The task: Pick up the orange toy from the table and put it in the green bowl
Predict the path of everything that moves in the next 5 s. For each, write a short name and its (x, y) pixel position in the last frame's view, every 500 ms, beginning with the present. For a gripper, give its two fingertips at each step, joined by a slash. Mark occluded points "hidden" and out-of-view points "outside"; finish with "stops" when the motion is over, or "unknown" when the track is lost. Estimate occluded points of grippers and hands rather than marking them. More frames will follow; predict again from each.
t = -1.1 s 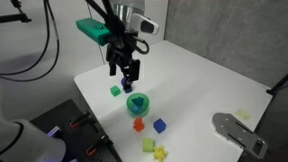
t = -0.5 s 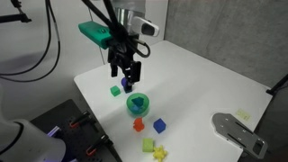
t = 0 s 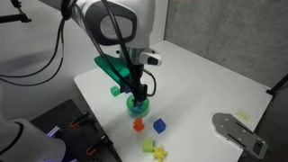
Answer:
orange toy: (139, 125) (139, 125) (139, 125) (139, 125) (139, 125) (139, 123) (139, 121) (143, 110) (148, 100) (150, 97) (151, 97)
gripper: (135, 106)/(122, 93) (141, 122)/(129, 109) (144, 127)/(133, 115) (145, 127)/(133, 117) (144, 129)/(133, 120) (142, 127)/(135, 121) (142, 123)/(138, 120) (145, 111)/(141, 109) (150, 100)/(147, 98) (152, 97)/(148, 96) (153, 98)/(150, 96)

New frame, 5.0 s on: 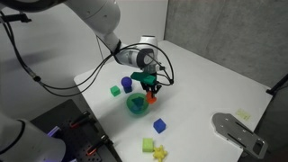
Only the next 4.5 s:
orange toy: (151, 97) (147, 100) (144, 101) stops
gripper: (153, 98)/(150, 96) (149, 100)/(145, 99) (147, 100)/(143, 100) (148, 97)/(138, 96) (146, 91)/(135, 89) (146, 82)/(134, 78) (150, 78)/(137, 71) (156, 60)/(141, 52) (155, 35)/(139, 27) (154, 31)/(138, 24)

